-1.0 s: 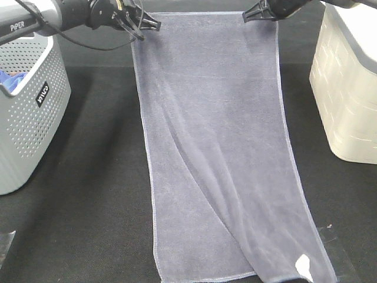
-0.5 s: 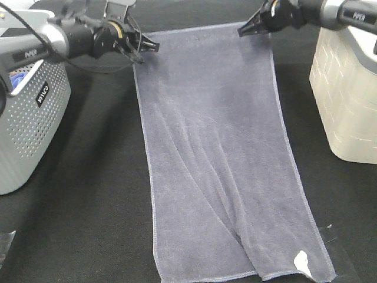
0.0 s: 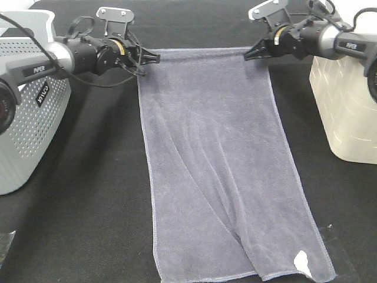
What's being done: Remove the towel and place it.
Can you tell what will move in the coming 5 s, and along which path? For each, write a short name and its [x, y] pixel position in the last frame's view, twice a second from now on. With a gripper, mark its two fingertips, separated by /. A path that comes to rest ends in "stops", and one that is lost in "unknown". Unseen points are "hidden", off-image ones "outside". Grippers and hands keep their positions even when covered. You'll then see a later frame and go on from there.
gray towel: [222, 168] [222, 170] [222, 172] [222, 173] [223, 176] stops
left gripper: [157, 62]/[157, 62] [157, 59]/[148, 65] [154, 56]/[141, 61] [148, 55]/[137, 59] [147, 52]/[94, 61] [137, 32]/[85, 40] outside outside outside outside outside
right gripper: [246, 60]/[246, 60] [255, 61]/[262, 62] [261, 53]/[303, 46] [261, 42]/[314, 34] [264, 43]/[317, 35] [264, 29]/[306, 25] [249, 16]/[289, 19] outside outside outside outside

